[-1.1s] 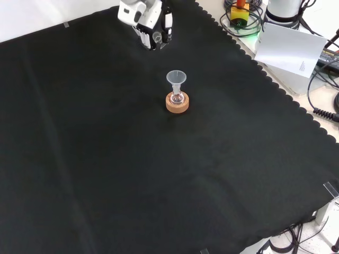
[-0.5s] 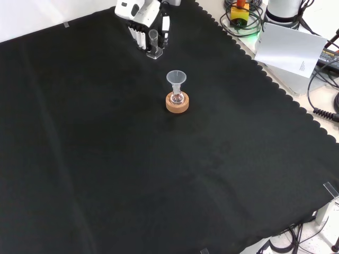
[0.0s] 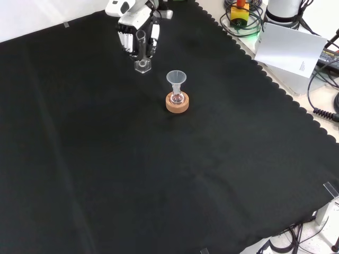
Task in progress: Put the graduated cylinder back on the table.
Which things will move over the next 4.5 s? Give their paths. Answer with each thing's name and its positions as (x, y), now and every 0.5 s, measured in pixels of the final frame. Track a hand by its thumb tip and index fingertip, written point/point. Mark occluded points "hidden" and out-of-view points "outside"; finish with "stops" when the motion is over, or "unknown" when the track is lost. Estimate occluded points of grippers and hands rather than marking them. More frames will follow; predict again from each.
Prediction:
clear glass graduated cylinder: (142, 52) (131, 59) (126, 67) (123, 75) stops
white five-fingered robot hand: (149, 56)/(135, 57) (138, 63)/(124, 63) (132, 71)/(118, 71) (130, 79)/(116, 80) (130, 82)/(115, 83) (130, 81)/(114, 84) (131, 80)/(111, 86) (132, 75)/(106, 81) (134, 61)/(105, 65) (136, 49)/(105, 51)

